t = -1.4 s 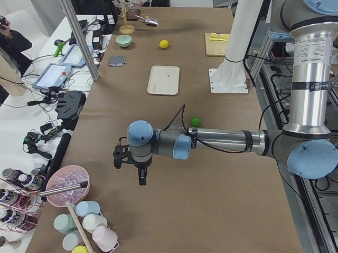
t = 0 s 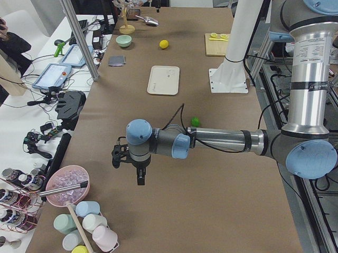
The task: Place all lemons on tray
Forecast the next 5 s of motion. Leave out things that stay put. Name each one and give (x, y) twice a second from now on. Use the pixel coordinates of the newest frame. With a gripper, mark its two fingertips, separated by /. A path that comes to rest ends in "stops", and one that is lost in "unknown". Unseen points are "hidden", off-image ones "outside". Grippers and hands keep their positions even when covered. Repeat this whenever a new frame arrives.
robot's left gripper: (142, 182)/(142, 163) (140, 179)/(141, 161) (136, 159)/(141, 144) (143, 138)/(151, 126) (157, 121)/(167, 111) (173, 115)/(183, 106) (180, 120)/(191, 113) (181, 125)/(193, 118) (186, 123)/(198, 116) stops
robot's right gripper: (158, 14)/(159, 11) (156, 22)/(156, 18) (158, 32)/(158, 27) (159, 38)/(157, 35) (161, 40)/(157, 37) (163, 42)/(158, 40) (164, 45)/(159, 43) (165, 45)/(159, 43) stops

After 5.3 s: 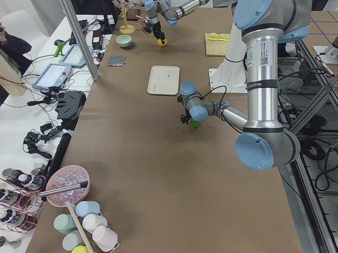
green lime: (195, 122) (195, 120) (194, 118) (187, 107) (179, 96) (172, 86) (166, 84) (163, 85) stops
robot's left gripper: (187, 124)/(199, 118) (190, 125)/(198, 120) (191, 120)/(197, 116) (184, 108)/(188, 102) (175, 93)/(178, 87) (169, 90)/(172, 84) (165, 88)/(167, 83) (161, 88)/(163, 81) (154, 90)/(156, 79) (145, 99)/(147, 89) (137, 130)/(139, 120)
robot's right gripper: (163, 45)/(160, 44) (160, 45)/(159, 43) (155, 47)/(155, 46) (156, 53)/(155, 52) (160, 61)/(158, 61) (162, 65)/(161, 64) (163, 68)/(162, 66) (162, 69)/(160, 67) (159, 67)/(157, 65) (152, 57)/(151, 56) (154, 47)/(153, 46)

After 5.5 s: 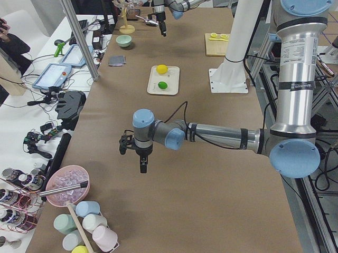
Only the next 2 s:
robot's left gripper: (144, 172)/(145, 157) (149, 181)/(149, 163) (152, 178)/(150, 160) (156, 177)/(153, 159) (158, 178)/(154, 160)
robot's right gripper: (164, 38)/(162, 37) (163, 28)/(162, 25) (163, 17)/(163, 13) (163, 9)/(164, 5) (163, 6)/(164, 2)

